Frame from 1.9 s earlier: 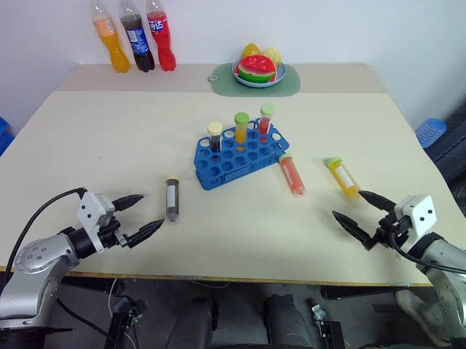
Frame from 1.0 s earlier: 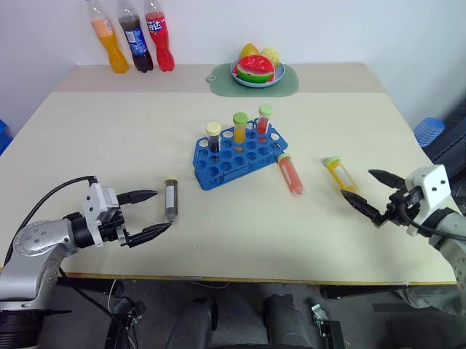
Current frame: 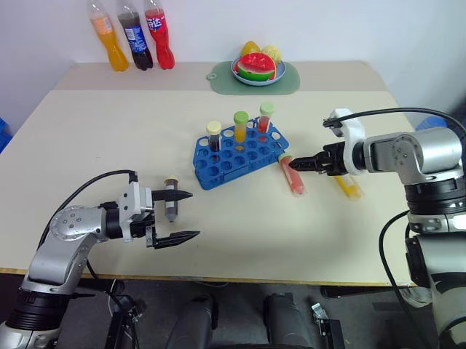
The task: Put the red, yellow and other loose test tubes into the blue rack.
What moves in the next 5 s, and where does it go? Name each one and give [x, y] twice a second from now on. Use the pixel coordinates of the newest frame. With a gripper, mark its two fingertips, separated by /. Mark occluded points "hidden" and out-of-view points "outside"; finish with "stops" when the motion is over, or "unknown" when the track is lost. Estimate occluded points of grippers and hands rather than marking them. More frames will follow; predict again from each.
red test tube with green cap: [292, 174] [288, 174] [289, 174] [287, 161] [275, 131] [267, 127] [263, 125] stops
yellow test tube with green cap: [343, 177] [343, 177] [343, 177] [337, 174] [336, 174] [331, 173] stops
dark test tube with cream cap: [172, 199] [170, 199] [170, 199] [165, 201] stops
left gripper: [194, 195]/[201, 232] [196, 197]/[205, 234] [189, 197]/[202, 233] [187, 194]/[202, 228] [191, 193]/[205, 227] [183, 197]/[198, 229] [184, 196]/[200, 229] [185, 197]/[201, 230] [186, 196]/[203, 229] [185, 200]/[203, 232] [178, 204]/[197, 237]
right gripper: [288, 165]/[299, 160] [269, 171]/[290, 164] [275, 174]/[286, 167] [274, 159]/[288, 147] [265, 121]/[282, 119] [258, 115]/[275, 114] [255, 112]/[271, 111] [259, 111]/[274, 111] stops

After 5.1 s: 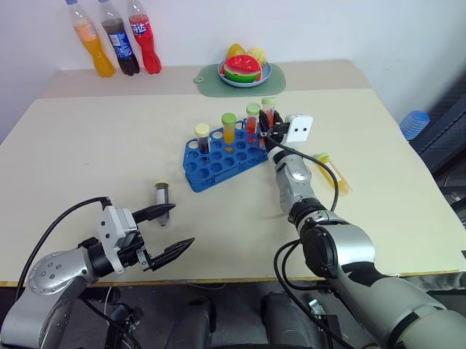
red test tube with green cap: [266, 124] [267, 126] [287, 144] [324, 196] [333, 198] [330, 200] [264, 145] [272, 122] [271, 127] [269, 131] [272, 139]
yellow test tube with green cap: [333, 173] [331, 173] [339, 175] [339, 175] hidden [342, 177] hidden [341, 177] stops
dark test tube with cream cap: [162, 203] [161, 204] [167, 201] [167, 201] [173, 199] [173, 199] [173, 199] [169, 200] stops
left gripper: [176, 205]/[195, 238] [164, 188]/[190, 209] [181, 185]/[205, 207] [189, 185]/[212, 209] [189, 187]/[212, 210] [191, 191]/[214, 214] [186, 188]/[208, 212] [180, 178]/[202, 203] [182, 179]/[204, 203] [182, 180]/[204, 205] [187, 180]/[209, 204]
right gripper: [260, 110]/[275, 110] [259, 114]/[275, 113] [272, 140]/[288, 132] [308, 197]/[320, 184] [315, 208]/[331, 185] [320, 204]/[328, 190] [257, 151]/[272, 139] [262, 119]/[280, 115] [263, 124]/[279, 121] [261, 128]/[278, 122] [274, 138]/[299, 121]

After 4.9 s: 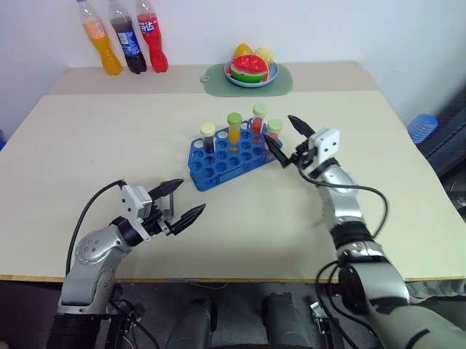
yellow test tube with green cap: [338, 176] [338, 176] [338, 175] [335, 181] [285, 155] [250, 137] [243, 139] [245, 147] [247, 149] [249, 149] [251, 149]
left gripper: [184, 180]/[206, 204] [199, 180]/[219, 205] [202, 184]/[223, 209] [198, 189]/[219, 214] [194, 188]/[214, 211] [190, 187]/[211, 210] [186, 189]/[207, 211] [176, 184]/[200, 199] [166, 180]/[178, 184] [164, 181]/[176, 185] [159, 189]/[173, 192]
right gripper: [264, 134]/[288, 115] [318, 156]/[342, 144] [320, 171]/[342, 161] [318, 181]/[330, 168] [272, 150]/[286, 141] [238, 128]/[256, 124] [232, 130]/[249, 127] [230, 154]/[249, 131] [271, 209]/[278, 173] [276, 221]/[278, 182] [270, 219]/[272, 178]

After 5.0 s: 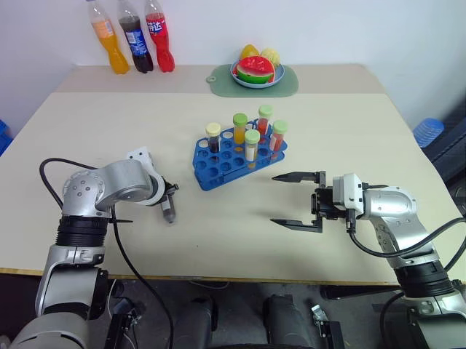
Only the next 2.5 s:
dark test tube with cream cap: [166, 200] [186, 177] [207, 154] [227, 140] [236, 154] [233, 160]
left gripper: [159, 189]/[173, 192] [180, 165]/[194, 170] [200, 142]/[215, 148] [222, 128]/[238, 135] [231, 143]/[247, 149] [226, 147]/[251, 159]
right gripper: [270, 219]/[272, 178] [274, 213]/[277, 173] [277, 207]/[282, 168] [284, 200]/[291, 164] [289, 202]/[299, 167] [289, 200]/[302, 165]

